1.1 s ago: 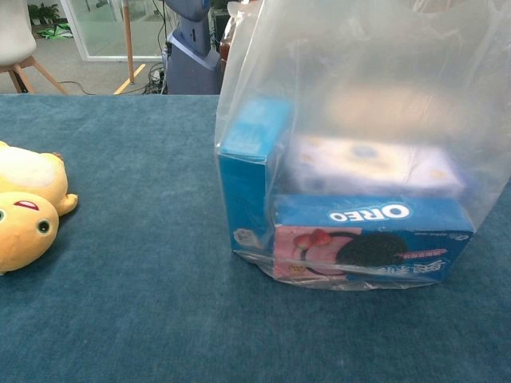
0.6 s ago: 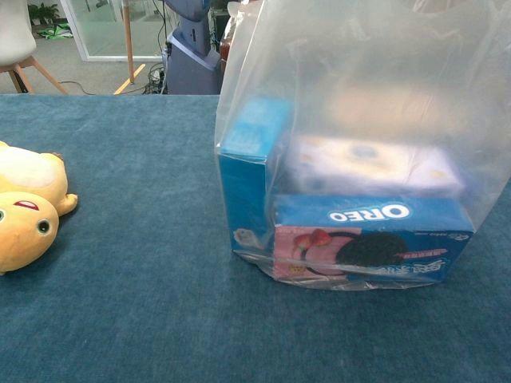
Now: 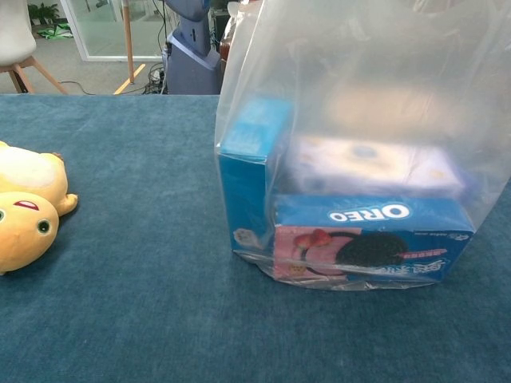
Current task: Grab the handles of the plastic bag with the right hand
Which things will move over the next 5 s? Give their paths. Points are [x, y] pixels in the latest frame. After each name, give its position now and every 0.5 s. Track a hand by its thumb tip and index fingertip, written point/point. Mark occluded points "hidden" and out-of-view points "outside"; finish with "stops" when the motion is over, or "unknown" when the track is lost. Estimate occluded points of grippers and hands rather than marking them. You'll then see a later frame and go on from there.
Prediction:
right five-fingered robot hand: outside outside outside [481, 51]/[446, 24] [465, 28]/[399, 15] [475, 0]/[410, 6] outside outside outside outside [471, 0]/[385, 6]

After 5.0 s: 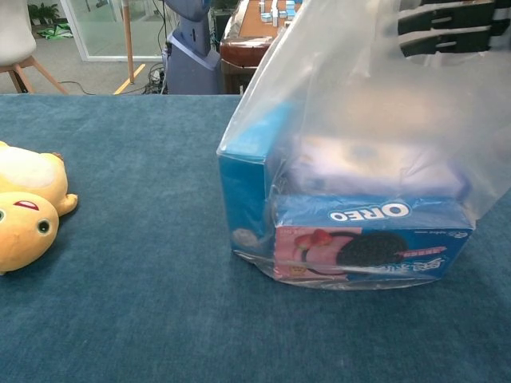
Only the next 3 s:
translucent plastic bag of snack boxes: [371, 142] [369, 141] [361, 140] [352, 139] [351, 137] [358, 132] [369, 115]
right five-fingered robot hand: [471, 0]/[385, 6] [387, 0]/[315, 0] outside outside outside outside outside

